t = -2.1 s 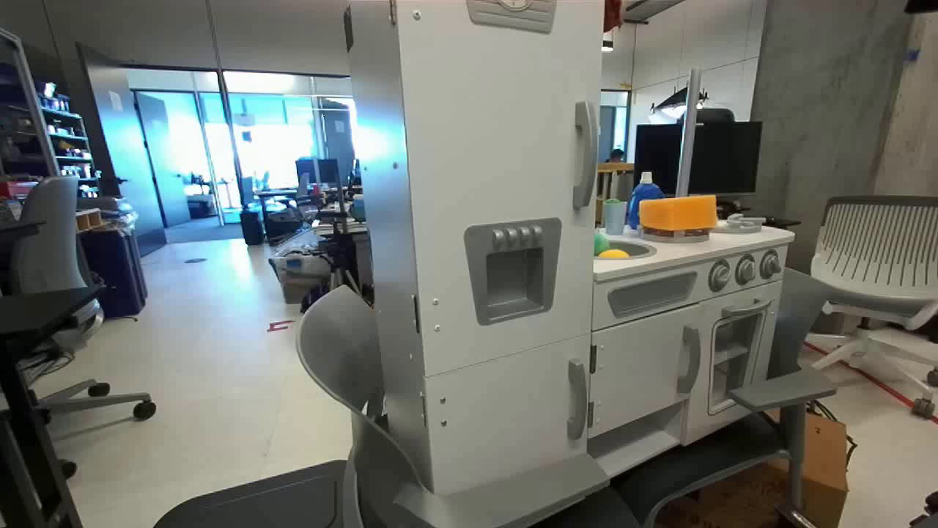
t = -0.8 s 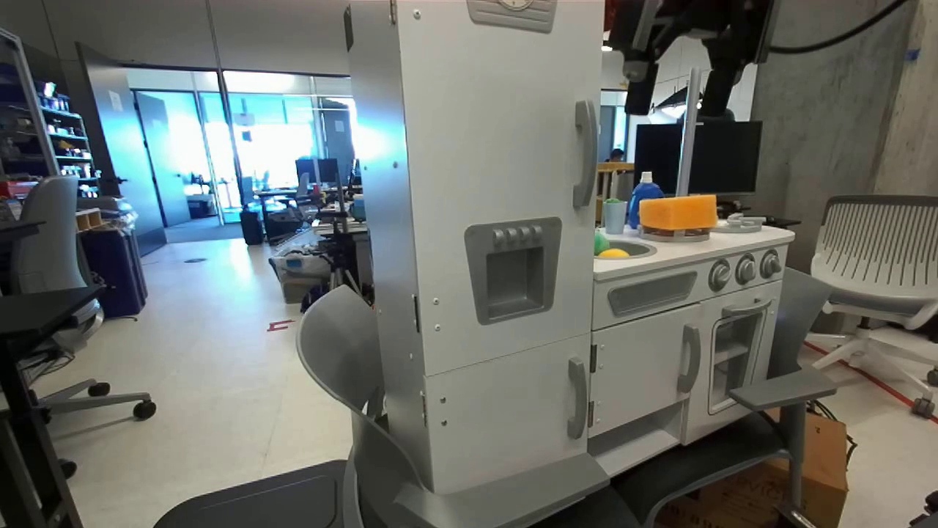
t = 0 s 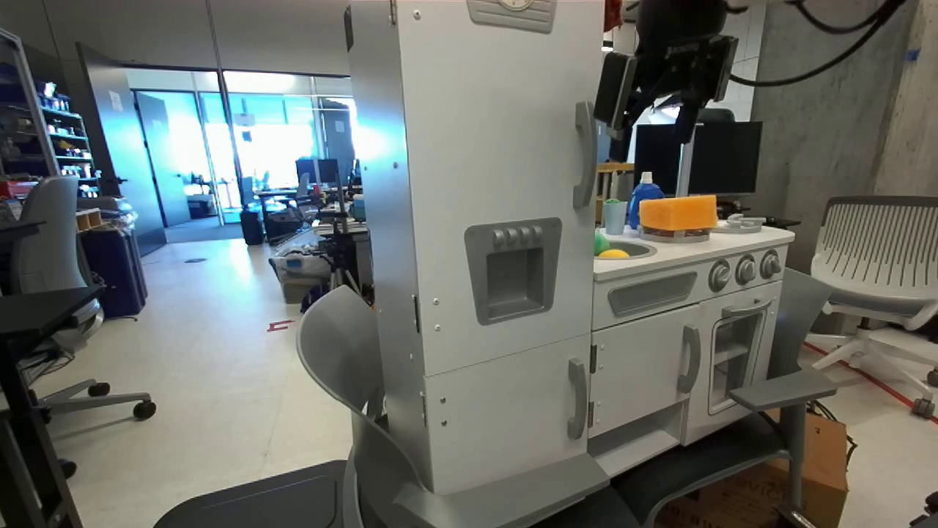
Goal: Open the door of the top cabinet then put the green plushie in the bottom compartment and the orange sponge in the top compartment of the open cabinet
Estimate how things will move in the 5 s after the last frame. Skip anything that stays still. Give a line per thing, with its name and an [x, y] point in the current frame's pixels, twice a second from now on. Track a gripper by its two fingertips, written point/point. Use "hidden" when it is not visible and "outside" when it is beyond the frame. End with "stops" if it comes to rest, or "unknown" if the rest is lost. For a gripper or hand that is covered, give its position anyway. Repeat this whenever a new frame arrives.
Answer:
white cabinet door with grey dispenser: [501, 173] [501, 173] [501, 173] [501, 173] [501, 173] [508, 174] [516, 175] [521, 179] [523, 188] [481, 211] [370, 230]
gripper: [676, 141]/[619, 159] [647, 164]/[593, 174] [618, 188]/[565, 191] [603, 188]/[550, 186] [591, 190]/[564, 190] [592, 192]/[583, 191] [611, 194]/[600, 194] [630, 198]/[615, 198] [640, 239]/[598, 243] [684, 294]/[537, 330] [745, 77]/[572, 55]

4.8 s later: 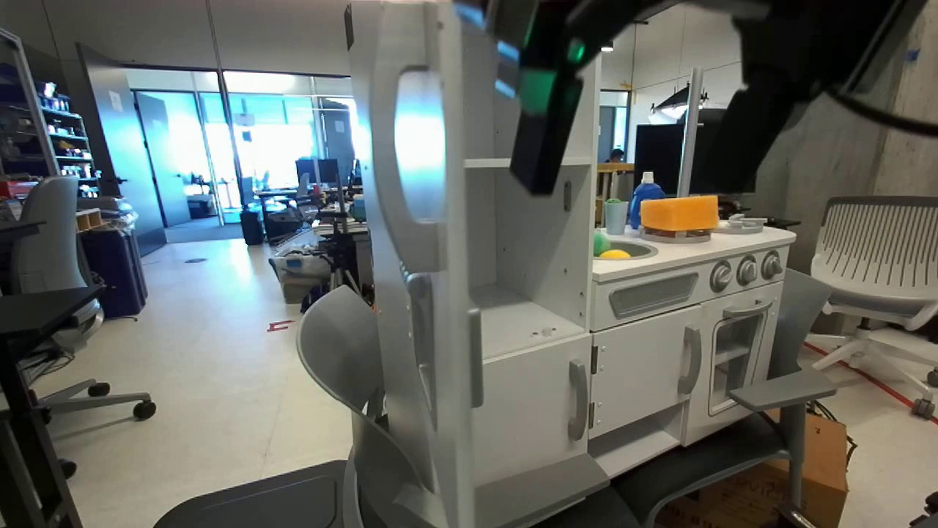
white cabinet door with grey dispenser: [425, 227] [288, 234] [230, 206] [225, 207] stops
green plushie: [595, 246] [595, 246] [595, 246] [595, 246] [595, 246] [594, 246] [589, 245] [591, 246] [593, 246] [599, 242] [616, 219]
yellow-orange plush ball: [614, 260] [614, 260] [614, 260] [614, 260] [614, 260] [613, 259] [607, 258] [611, 258] [615, 257] [621, 254] [630, 245]
gripper: [710, 181]/[543, 183] outside [833, 83]/[751, 97] [752, 143]/[698, 157] [697, 185]/[658, 198] [630, 234]/[594, 241] [618, 235]/[585, 243] [613, 243]/[583, 253] [605, 254]/[589, 259] [603, 254]/[596, 256] [620, 215]/[614, 217]

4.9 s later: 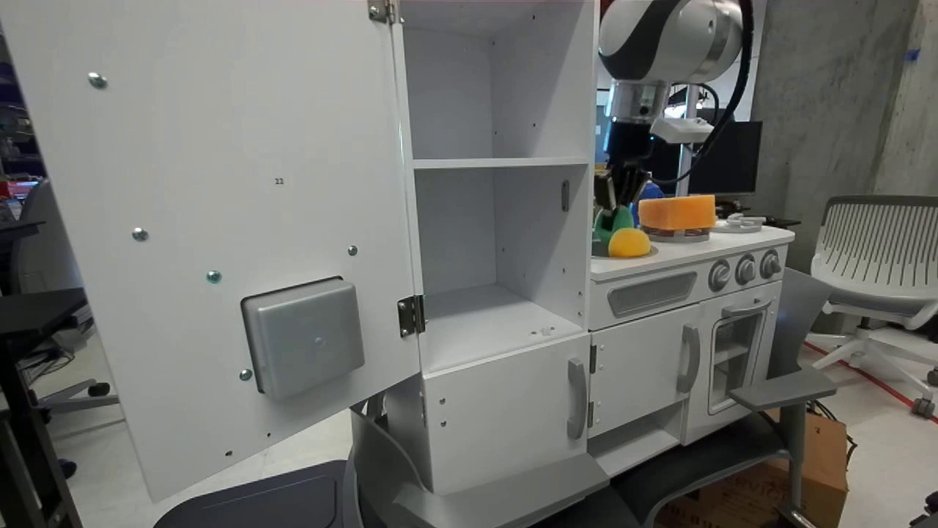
green plushie: [613, 226] [624, 200] [630, 209] [585, 246] [520, 294] hidden hidden hidden hidden [465, 321] [465, 321]
gripper: [616, 227]/[609, 229] [626, 199]/[620, 201] [632, 211]/[625, 213] [593, 244]/[586, 247] [504, 306]/[493, 312] [475, 317]/[462, 321] [474, 307]/[450, 314] [490, 297]/[438, 311] [507, 289]/[450, 303] [584, 270]/[527, 287] [695, 191]/[649, 203]

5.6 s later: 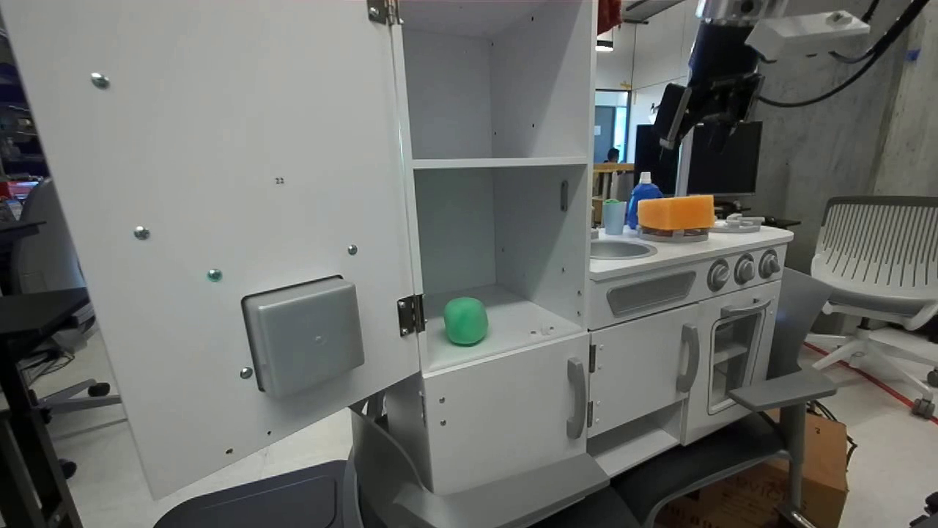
orange sponge: [677, 213] [677, 213] [676, 212] [671, 211] [667, 211] [667, 211] [667, 212] [666, 214] [659, 208] [641, 193] [624, 191]
gripper: [713, 151]/[669, 164] [706, 171]/[663, 187] [718, 184]/[676, 202] [710, 196]/[670, 210] [691, 178]/[653, 190] [687, 180]/[650, 190] [681, 206]/[646, 215] [677, 213]/[654, 219] [668, 215]/[660, 217] [644, 192]/[638, 193] [619, 194]/[615, 194]

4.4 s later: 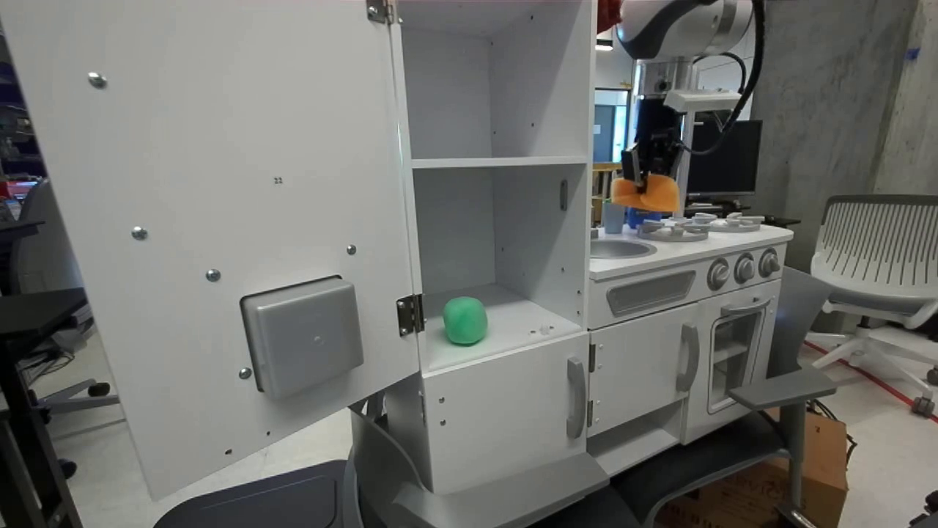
orange sponge: [645, 194] [627, 191] [649, 198] [681, 212] [704, 240] [702, 286] [682, 265] [639, 199] [585, 124] [549, 87] [513, 50]
gripper: [651, 197]/[645, 199] [616, 191]/[612, 192] [657, 202]/[655, 202] [687, 216]/[688, 217] [713, 240]/[717, 242] [712, 285]/[717, 292] [700, 298]/[701, 308] [643, 206]/[634, 211] [585, 106]/[571, 107] [553, 38]/[539, 37] [515, 48]/[501, 48]

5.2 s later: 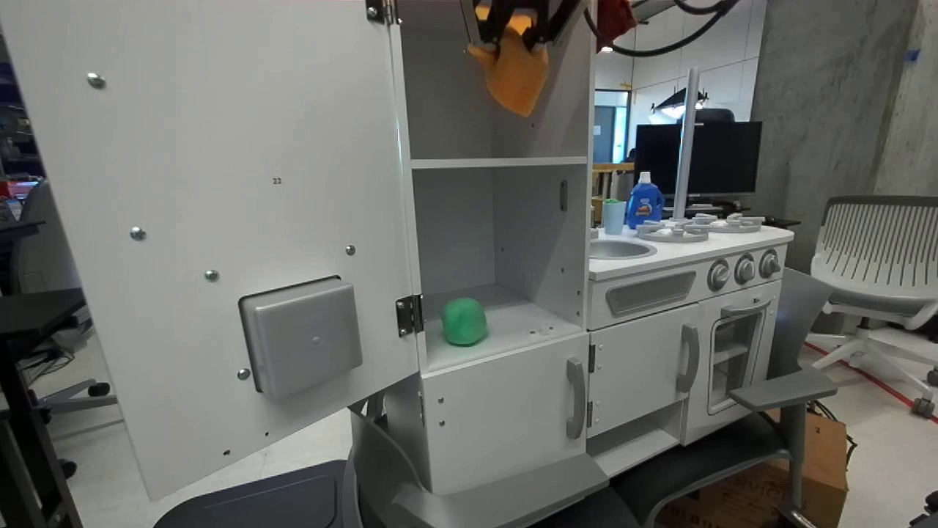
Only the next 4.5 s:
orange sponge: [511, 65] [483, 128] [465, 135] stops
gripper: [512, 64]/[498, 65] [488, 136]/[469, 136] [479, 131]/[428, 129] [479, 121]/[416, 117] [492, 95]/[425, 86] [517, 104]/[442, 96] [551, 196]/[466, 207] [564, 192]/[477, 215] [703, 23]/[654, 9] outside

